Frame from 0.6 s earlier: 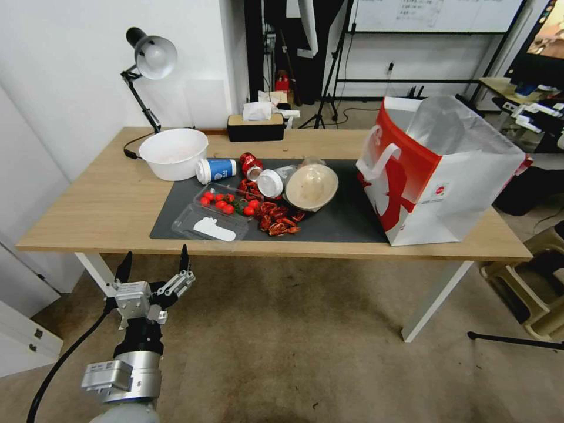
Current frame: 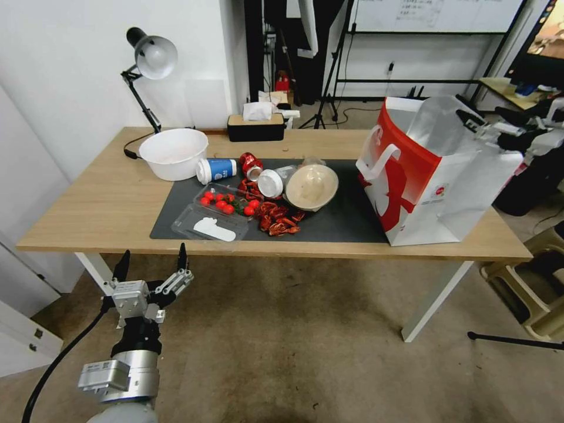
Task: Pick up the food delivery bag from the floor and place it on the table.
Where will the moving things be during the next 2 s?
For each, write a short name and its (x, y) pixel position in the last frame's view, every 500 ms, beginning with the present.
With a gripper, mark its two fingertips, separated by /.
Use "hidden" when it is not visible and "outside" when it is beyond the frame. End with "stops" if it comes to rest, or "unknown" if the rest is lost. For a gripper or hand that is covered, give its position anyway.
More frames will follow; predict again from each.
robot's left gripper: (131, 252)/(183, 245) (133, 251)/(185, 245) (139, 253)/(189, 247) (142, 255)/(191, 249) (148, 261)/(195, 257)
robot's right gripper: (499, 108)/(459, 113) (499, 153)/(449, 166) (508, 212)/(455, 218) (506, 243)/(454, 242) (480, 269)/(434, 266)

